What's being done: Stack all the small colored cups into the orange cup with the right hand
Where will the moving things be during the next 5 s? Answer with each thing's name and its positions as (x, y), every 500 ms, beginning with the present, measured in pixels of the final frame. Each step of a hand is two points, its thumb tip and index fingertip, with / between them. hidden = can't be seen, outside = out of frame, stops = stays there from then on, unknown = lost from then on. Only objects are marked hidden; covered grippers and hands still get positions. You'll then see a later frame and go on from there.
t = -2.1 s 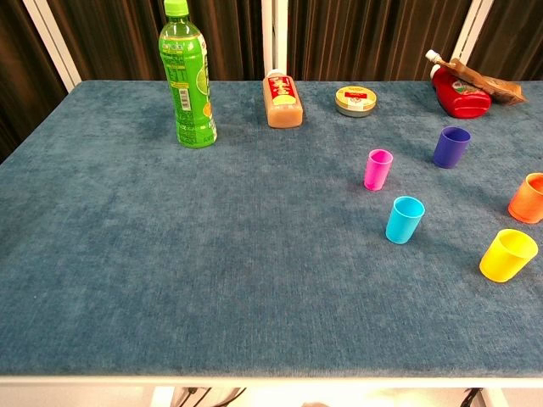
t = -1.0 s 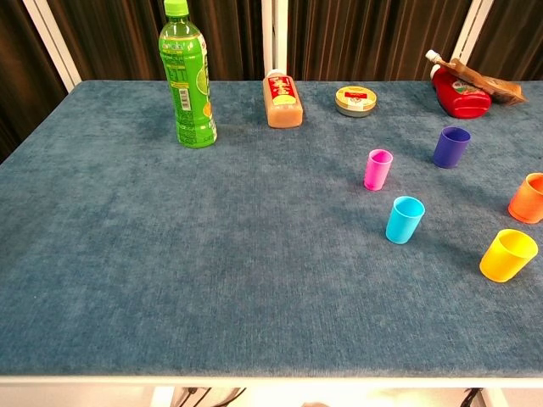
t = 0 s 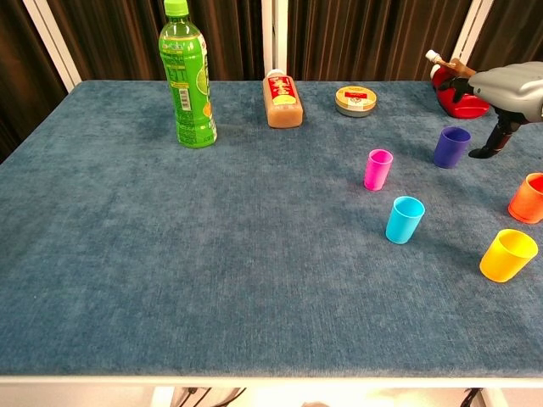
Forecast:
dark purple cup: (451, 147) (451, 147) (453, 143) (480, 123) (518, 100) hidden (538, 176) (531, 197) (531, 197) hidden (531, 197)
right robot hand: (471, 154)/(440, 87) (458, 154)/(436, 118) (457, 150)/(441, 124) (485, 132)/(472, 105) (526, 110)/(512, 76) outside outside outside (541, 216)/(517, 152) (540, 268)/(501, 205) (527, 272)/(479, 220)

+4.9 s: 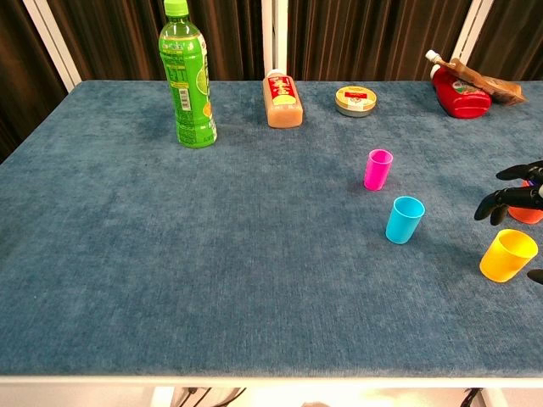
yellow cup: (508, 255) (505, 252) (518, 217) (541, 152) (541, 165) (540, 180) (533, 192) hidden hidden hidden (532, 195)
light blue cup: (405, 220) (405, 220) (405, 220) (405, 220) (405, 220) (405, 220) (405, 220) (405, 220) (405, 220) (406, 215) (459, 158)
right robot hand: (529, 274)/(478, 217) (517, 265)/(485, 231) (516, 264)/(489, 232) outside outside (535, 193)/(520, 143) (495, 205)/(461, 147) (444, 226)/(401, 172) (421, 235)/(389, 200) (415, 228)/(393, 202) (466, 171)/(447, 145)

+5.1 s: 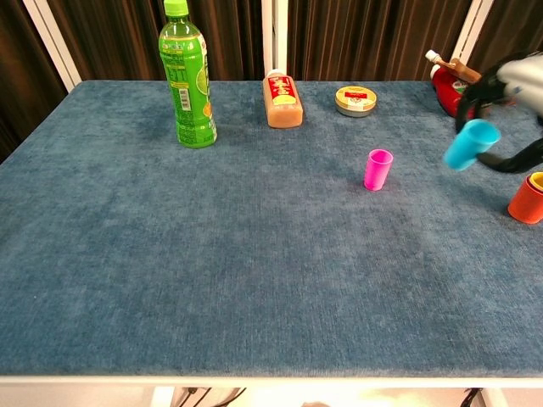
light blue cup: (472, 144) (528, 148) (541, 162) (541, 170) (533, 194) (533, 194) hidden hidden hidden hidden (533, 194)
pink cup: (378, 170) (378, 170) (378, 170) (378, 170) (378, 170) (378, 170) (378, 170) (378, 170) (380, 167) (408, 143) (505, 100)
right robot hand: (479, 157)/(460, 131) (532, 160)/(523, 135) outside (541, 176)/(541, 156) outside (451, 159)/(428, 111) (395, 169)/(367, 125) (388, 175)/(369, 146) (386, 175)/(373, 154) (414, 151)/(401, 129) (513, 109)/(501, 76)

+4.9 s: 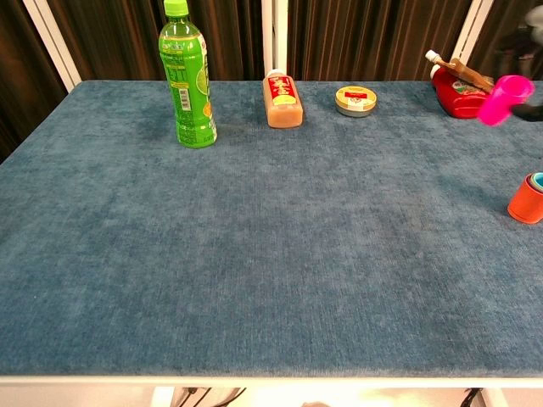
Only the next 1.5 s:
pink cup: (505, 100) hidden (541, 167) (537, 183)
right robot hand: (513, 109)/(501, 76) outside (541, 175)/(541, 153) outside

